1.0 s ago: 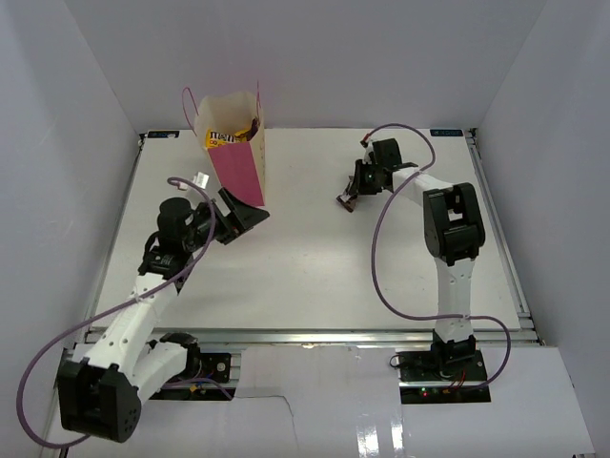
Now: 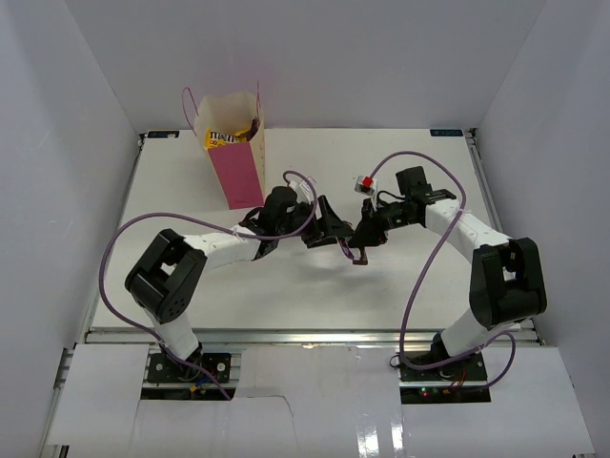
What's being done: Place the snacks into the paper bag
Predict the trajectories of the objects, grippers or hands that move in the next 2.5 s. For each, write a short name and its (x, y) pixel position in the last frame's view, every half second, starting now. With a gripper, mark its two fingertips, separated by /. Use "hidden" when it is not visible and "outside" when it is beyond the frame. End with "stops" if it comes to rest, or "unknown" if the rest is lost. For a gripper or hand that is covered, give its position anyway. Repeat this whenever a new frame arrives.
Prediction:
brown and purple snack bar: (353, 245) (344, 242) (273, 164) (248, 132) (236, 132) (234, 134)
robot's left gripper: (337, 240)/(352, 232) (342, 232)/(345, 231) (274, 160)/(277, 159) (221, 87)/(224, 85) (220, 99)/(248, 93) (230, 215)/(252, 218)
robot's right gripper: (348, 244)/(349, 241) (347, 245)/(349, 236) (366, 231)/(373, 217) (369, 229)/(376, 215) (379, 216)/(389, 202) (406, 199)/(434, 189)

